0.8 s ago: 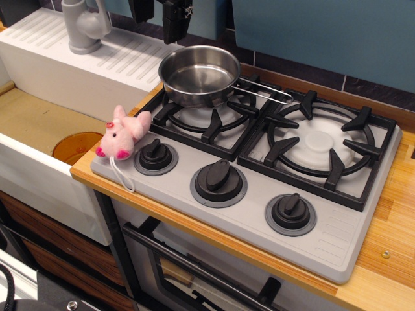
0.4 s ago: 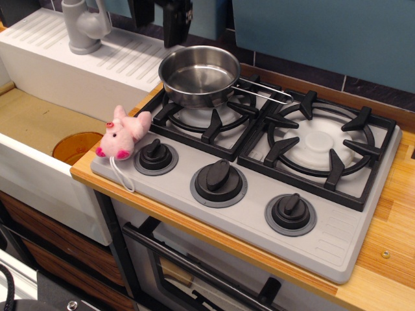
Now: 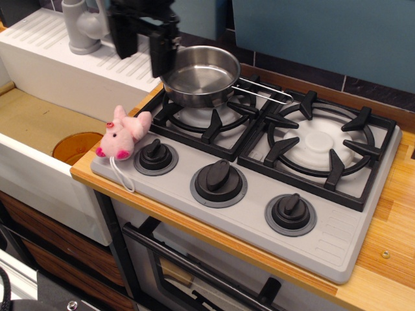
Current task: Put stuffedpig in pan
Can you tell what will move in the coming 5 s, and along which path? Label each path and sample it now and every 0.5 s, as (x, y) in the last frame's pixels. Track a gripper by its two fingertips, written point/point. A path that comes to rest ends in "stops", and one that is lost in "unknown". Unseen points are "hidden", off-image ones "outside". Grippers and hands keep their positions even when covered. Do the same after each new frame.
pink stuffed pig: (124, 133) (124, 133) (124, 133) (112, 133) (105, 135) (105, 135) (107, 118) (123, 73) (152, 28) (182, 28) (198, 36)
black robot gripper: (126, 56)/(161, 75) (112, 95)/(149, 117) (106, 121)/(143, 144) (94, 126)/(129, 148) (89, 131)/(122, 152) (92, 136)/(115, 150) (94, 122)/(112, 134) (111, 78)/(128, 89) (142, 32)/(159, 42) (174, 33)/(191, 43) (190, 41)/(207, 51)

